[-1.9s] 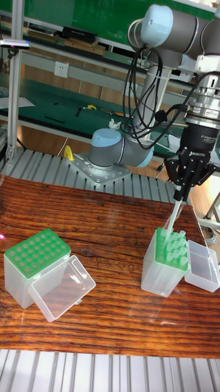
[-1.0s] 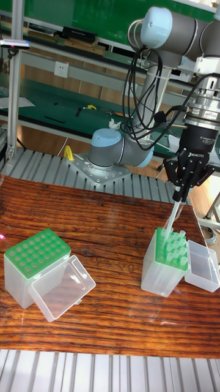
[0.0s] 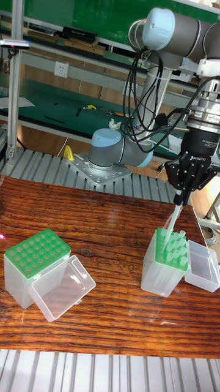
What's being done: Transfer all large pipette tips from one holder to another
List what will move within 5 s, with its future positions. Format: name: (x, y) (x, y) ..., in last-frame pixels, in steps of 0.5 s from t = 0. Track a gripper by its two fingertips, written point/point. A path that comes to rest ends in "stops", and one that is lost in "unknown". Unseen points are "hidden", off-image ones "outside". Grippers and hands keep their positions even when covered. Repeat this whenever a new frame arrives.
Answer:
black two-finger gripper: (177, 204)/(184, 205) (177, 204)/(185, 205) (177, 203)/(185, 204) (178, 203)/(185, 204) (177, 203)/(184, 204) (176, 203)/(183, 204) (175, 203)/(182, 204) (174, 204)/(182, 205) (174, 205)/(181, 206) (174, 206)/(181, 207) (174, 207)/(181, 208)

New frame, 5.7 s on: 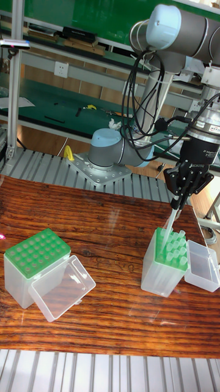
large translucent pipette tip: (169, 226) (171, 227) (172, 228) (172, 229) (170, 234) (167, 243) (162, 256) (158, 266) stops
black two-finger gripper: (173, 208)/(180, 209) (174, 209)/(182, 210) (176, 210)/(183, 211) (176, 212)/(184, 212) (176, 214)/(185, 214) (174, 212)/(183, 212) (172, 205)/(179, 205) (168, 199)/(173, 200) (155, 198)/(159, 199) (141, 197)/(145, 198) (133, 196)/(137, 197)

